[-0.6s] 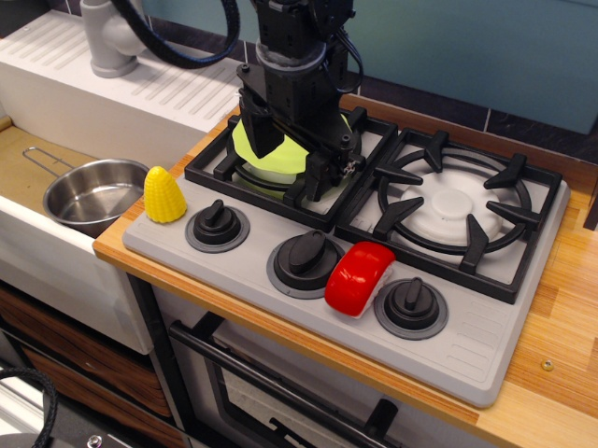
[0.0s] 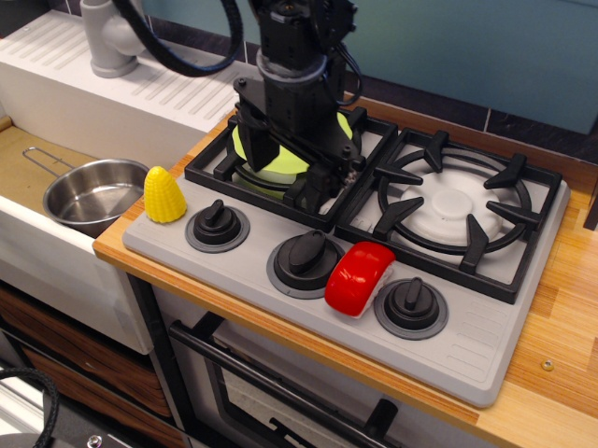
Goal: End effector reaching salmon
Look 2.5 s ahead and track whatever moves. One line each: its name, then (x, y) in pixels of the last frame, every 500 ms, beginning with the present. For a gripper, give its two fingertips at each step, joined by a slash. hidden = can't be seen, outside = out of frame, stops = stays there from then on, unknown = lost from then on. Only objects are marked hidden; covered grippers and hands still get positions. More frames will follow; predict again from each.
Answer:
black robot gripper: (259, 169)/(314, 211) (294, 199)/(357, 242) (297, 211)/(369, 255) (301, 218)/(376, 260) (314, 230)/(388, 272) (318, 245)/(392, 289)

